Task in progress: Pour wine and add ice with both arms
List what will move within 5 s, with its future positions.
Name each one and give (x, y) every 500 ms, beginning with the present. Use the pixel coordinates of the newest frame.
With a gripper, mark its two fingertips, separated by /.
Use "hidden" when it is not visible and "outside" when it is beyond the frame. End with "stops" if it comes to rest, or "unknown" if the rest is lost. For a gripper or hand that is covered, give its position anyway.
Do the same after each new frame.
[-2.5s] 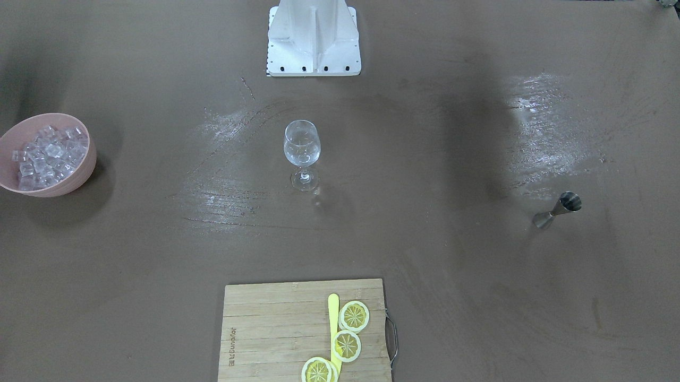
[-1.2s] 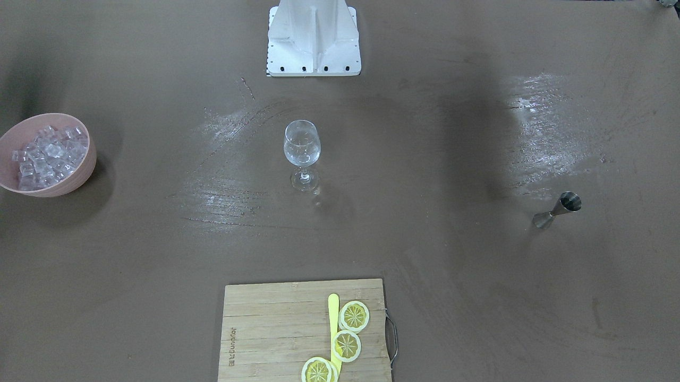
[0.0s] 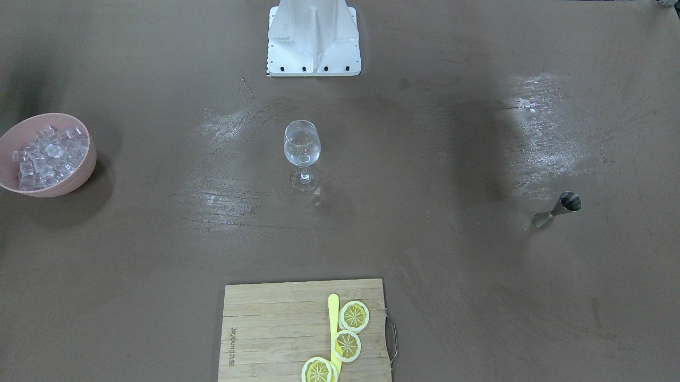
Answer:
robot's left gripper: outside outside outside outside/(656, 156) (672, 183)/(625, 172) (626, 182)/(583, 171) (600, 180)/(560, 171) (584, 196)/(545, 188) (566, 207)/(528, 198) stops

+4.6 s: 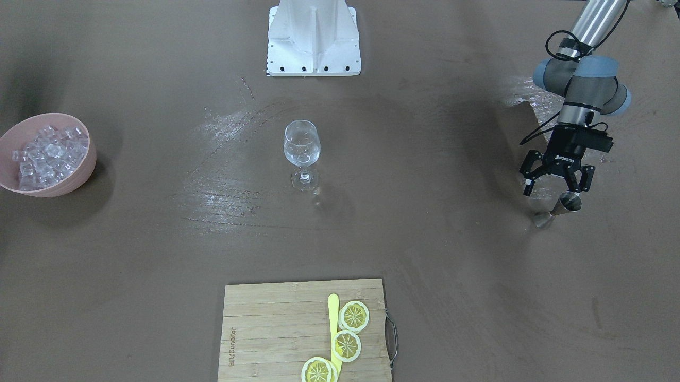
steel jigger: (559, 209) (559, 209) (559, 209) (559, 209) (559, 209) (559, 209) (552, 207) (545, 206) (511, 193) (454, 172) (412, 152)
robot's left gripper: (564, 207)/(527, 197) (563, 210)/(526, 200) (570, 214)/(533, 205) (577, 217)/(539, 209) (572, 222)/(535, 214) (563, 225)/(544, 221) (559, 224)/(550, 222) (549, 222)/(540, 219) (518, 221)/(509, 217) (444, 197)/(436, 192) (385, 160)/(377, 154)

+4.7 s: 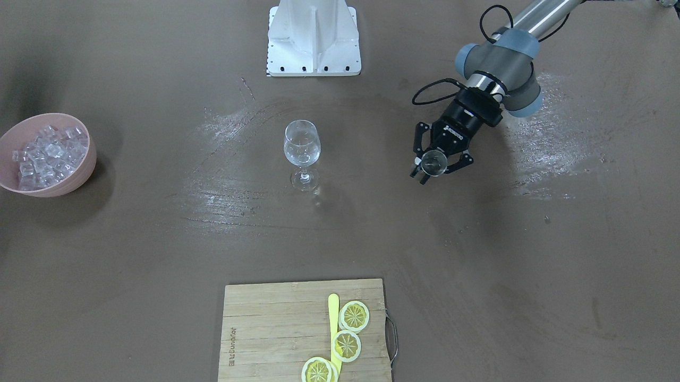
steel jigger: (431, 163) (400, 145) (368, 126) (337, 108) (335, 111) (334, 116) (335, 119) (335, 119) (333, 113) (331, 107) (330, 107)
robot's left gripper: (417, 182)/(409, 176) (365, 148)/(358, 142) (339, 136)/(333, 129) (338, 126)/(333, 120) (340, 129)/(335, 123) (339, 135)/(333, 130) (340, 137)/(334, 132) (342, 135)/(337, 130) (343, 130)/(338, 126) (341, 123)/(336, 120) (340, 123)/(335, 120)

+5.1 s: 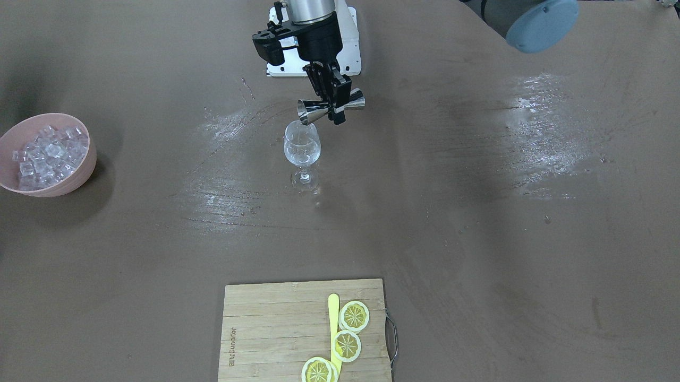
steel jigger: (329, 107) (328, 105) (328, 103) (329, 99) (330, 96) (335, 99) (348, 108) (388, 134) (429, 156) (474, 166) (511, 174)
robot's left gripper: (340, 123)/(336, 120) (343, 119)/(339, 116) (339, 121)/(335, 118) (337, 121)/(333, 118) (342, 114)/(338, 111) (340, 114)/(336, 111) (354, 129)/(348, 125) (385, 150)/(378, 145) (440, 169)/(431, 164) (480, 179)/(471, 175) (497, 183)/(489, 178)

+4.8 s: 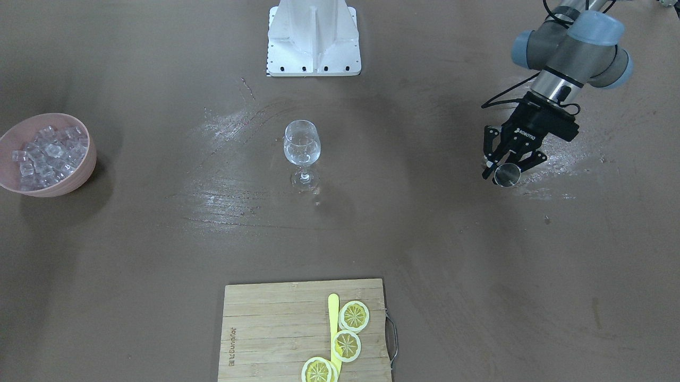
steel jigger: (504, 173) (527, 175) (544, 181) (548, 193) (552, 206) (554, 216) (550, 216) (546, 216) (541, 216) (540, 211) (540, 205)
robot's left gripper: (492, 183)/(484, 179) (510, 185)/(502, 180) (545, 204)/(535, 200) (567, 227)/(556, 226) (554, 231)/(543, 229) (549, 232)/(539, 230) (547, 232)/(538, 230) (541, 230)/(532, 228) (538, 230)/(529, 228) (528, 224)/(519, 221) (528, 218)/(520, 214)

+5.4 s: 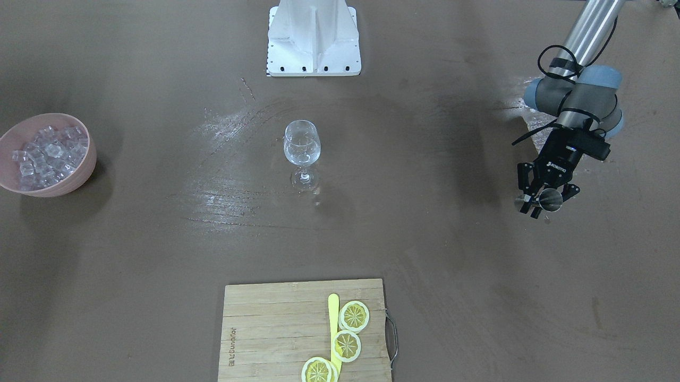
robot's left gripper: (532, 218)/(523, 214) (536, 219)/(528, 215) (538, 218)/(530, 215) (534, 217)/(526, 213) (534, 217)/(522, 211) (537, 217)/(518, 209) (549, 217)/(513, 201) (550, 214)/(513, 197) (554, 209)/(517, 190) (568, 208)/(530, 188) (573, 211)/(535, 189)

